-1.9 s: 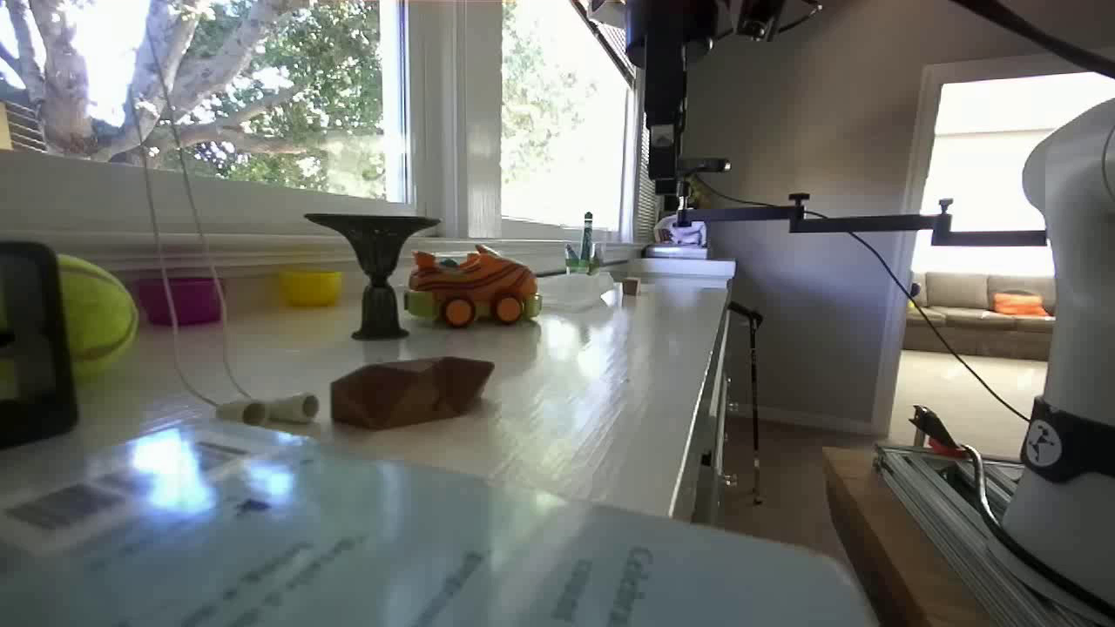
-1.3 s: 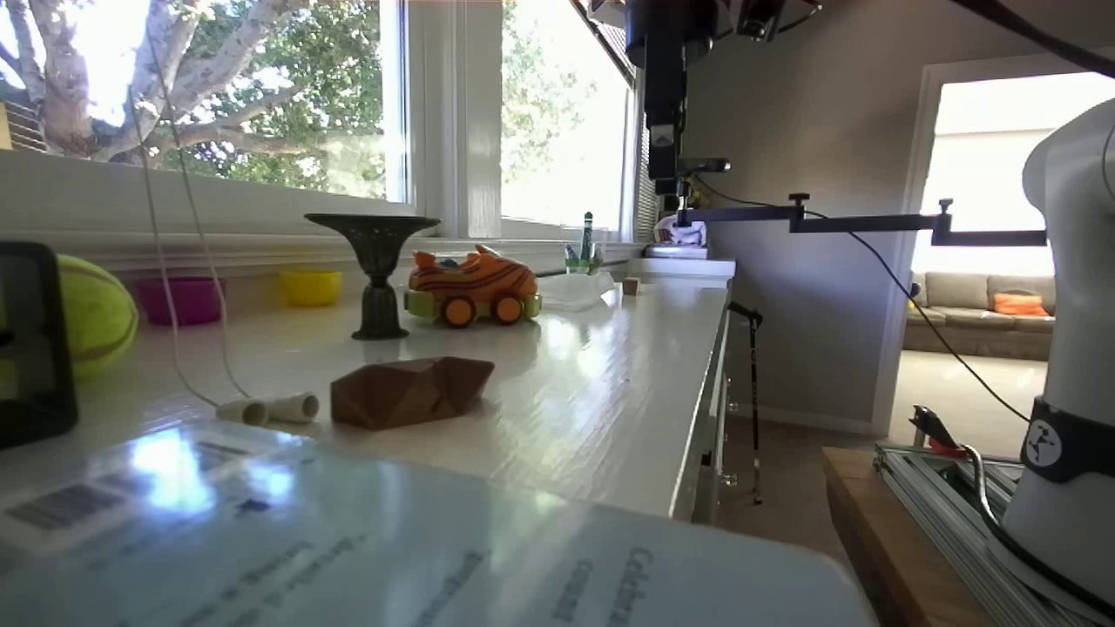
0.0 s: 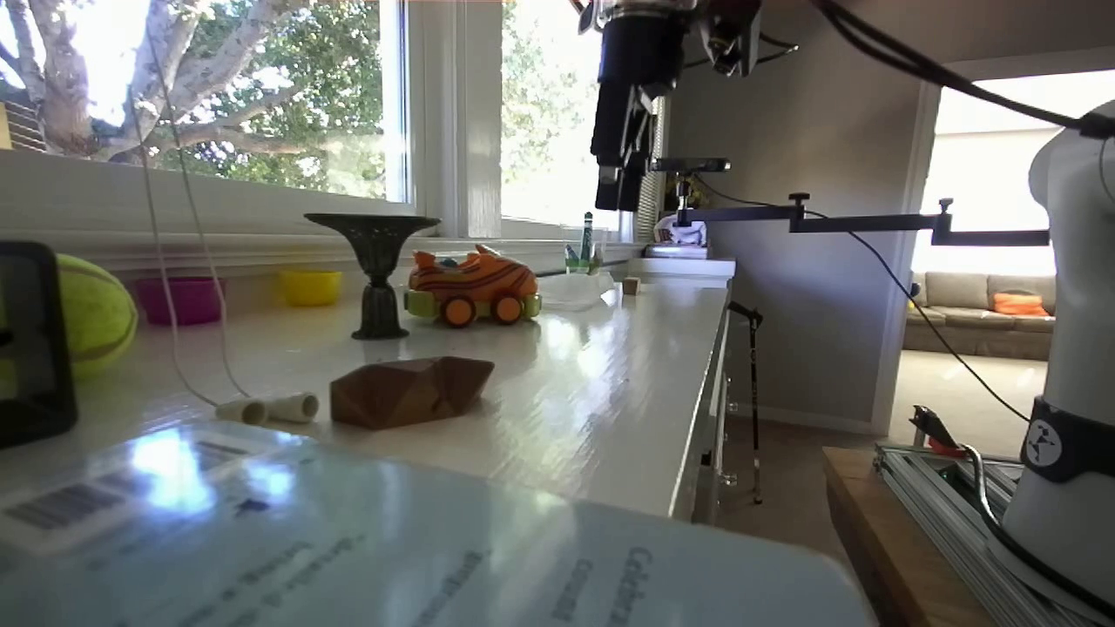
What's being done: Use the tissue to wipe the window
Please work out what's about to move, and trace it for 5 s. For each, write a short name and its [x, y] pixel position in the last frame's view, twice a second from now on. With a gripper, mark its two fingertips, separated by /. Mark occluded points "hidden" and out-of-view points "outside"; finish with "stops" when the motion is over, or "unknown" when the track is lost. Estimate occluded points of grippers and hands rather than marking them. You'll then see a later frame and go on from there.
white tissue: [564, 291] [564, 291] [561, 291] [542, 287] [512, 272] [450, 230] [372, 165] [317, 124] [281, 118] [271, 106] [272, 82]
gripper: [628, 210]/[607, 210] [602, 250]/[565, 263] [572, 293]/[533, 301] [533, 293]/[519, 295] [527, 294]/[525, 294] [455, 217]/[454, 217] [380, 133]/[378, 133] [333, 102]/[332, 102] [302, 98]/[301, 98] [281, 84]/[280, 84] [262, 47]/[261, 46]

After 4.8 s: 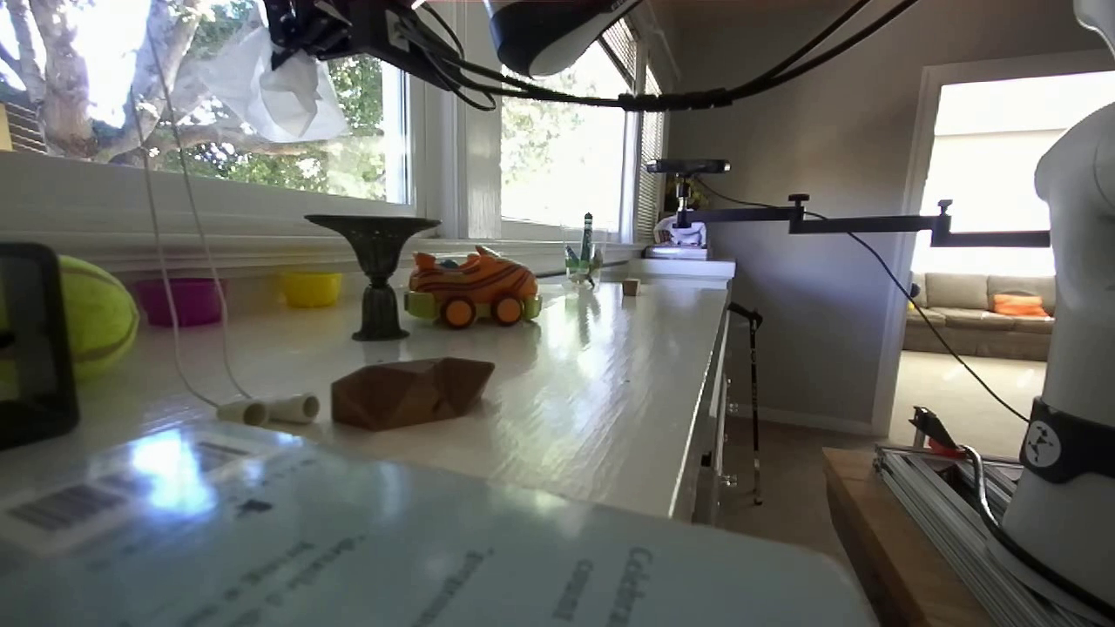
white tissue: [275, 91] [267, 70] [258, 50] [279, 57] [321, 83] [363, 108] [295, 98] [203, 75] [227, 81] [280, 95] [318, 106]
gripper: [269, 64]/[267, 63] [253, 23]/[251, 22] [244, 5]/[243, 4] [264, 25]/[263, 25] [369, 74]/[368, 74] [381, 91]/[380, 91] [300, 73]/[299, 73] [204, 38]/[203, 37] [244, 70]/[242, 69] [284, 73]/[282, 72] [355, 86]/[354, 86]

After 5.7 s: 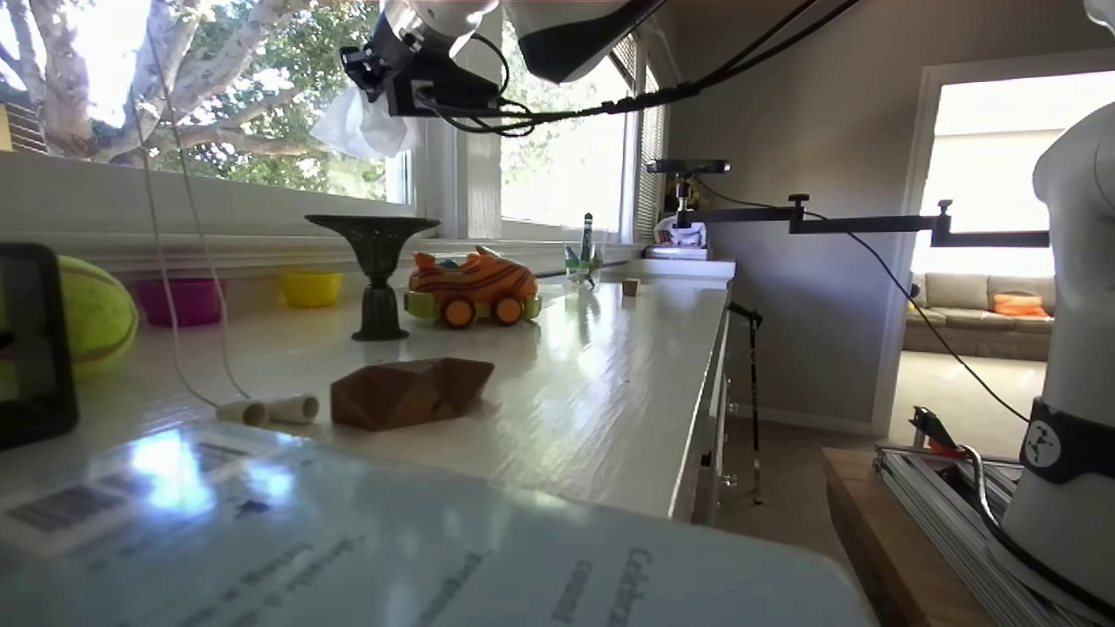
white tissue: [362, 122] [322, 114] [281, 106] [263, 108] [299, 119] [316, 167] [346, 223] [407, 220] [449, 192] [459, 195] [464, 223]
gripper: [370, 95]/[369, 95] [318, 90]/[317, 90] [269, 69]/[268, 69] [276, 89]/[275, 88] [305, 94]/[304, 93] [344, 138]/[343, 138] [375, 223]/[374, 223] [421, 230]/[420, 230] [477, 166]/[476, 166] [465, 168]/[464, 168] [475, 206]/[474, 206]

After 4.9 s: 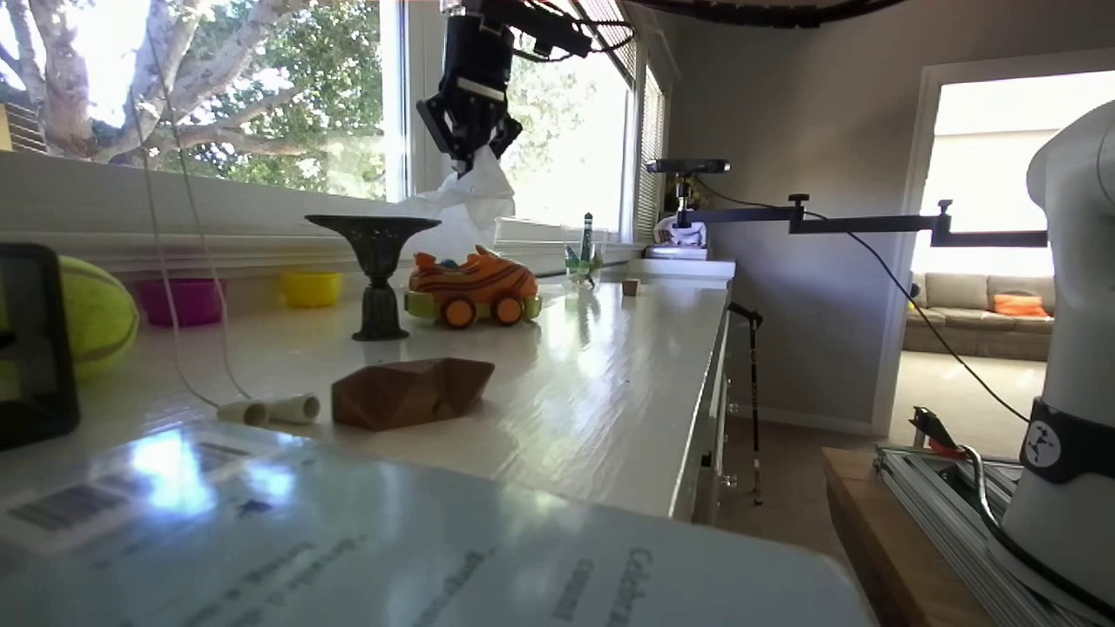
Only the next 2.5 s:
white tissue: [458, 209] [492, 246] [517, 270] [527, 281] stops
gripper: [468, 194]/[467, 194] [502, 237]/[501, 237] [526, 267]/[524, 267] [533, 292]/[518, 292] [532, 251]/[484, 249] [501, 162]/[445, 135]

